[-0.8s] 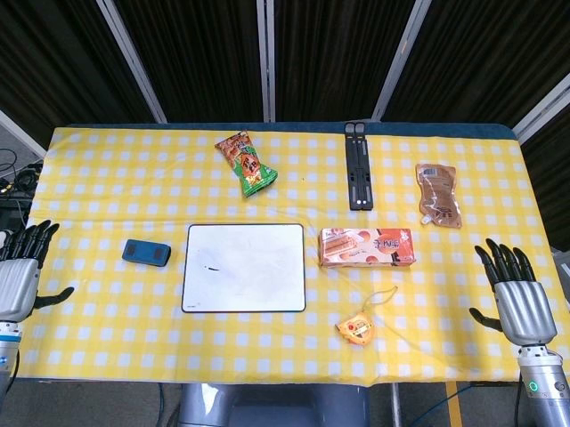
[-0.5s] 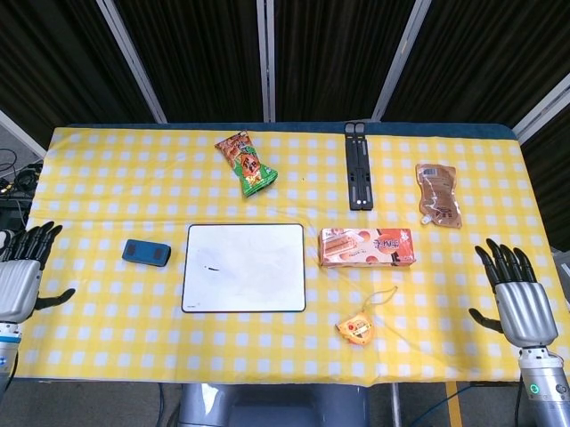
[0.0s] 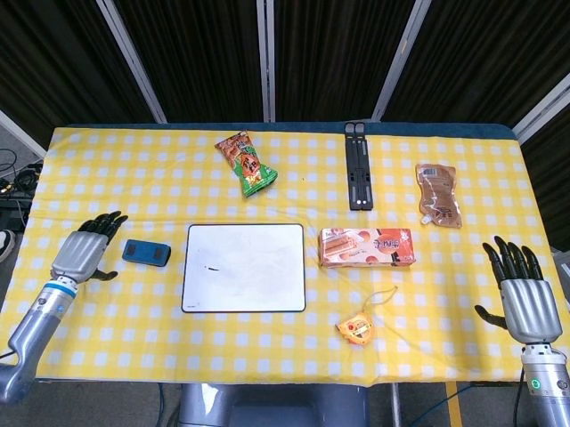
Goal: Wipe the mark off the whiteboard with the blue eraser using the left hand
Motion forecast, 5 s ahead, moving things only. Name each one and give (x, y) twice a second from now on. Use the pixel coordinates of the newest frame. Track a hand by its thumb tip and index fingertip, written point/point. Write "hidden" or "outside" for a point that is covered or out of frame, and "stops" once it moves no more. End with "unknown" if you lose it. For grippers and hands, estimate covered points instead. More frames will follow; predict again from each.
blue eraser: (146, 253) (146, 253) (151, 253) (185, 256) (216, 264) (224, 279) (216, 273) (198, 255) (156, 246) (146, 254) (147, 257)
left robot hand: (117, 273)/(127, 216) (132, 268)/(144, 228) (144, 265)/(155, 236) (176, 268)/(189, 242) (205, 274)/(220, 249) (212, 289)/(230, 264) (206, 284)/(221, 259) (189, 267)/(202, 241) (150, 259)/(159, 232) (135, 261)/(144, 212) (98, 275)/(89, 213)

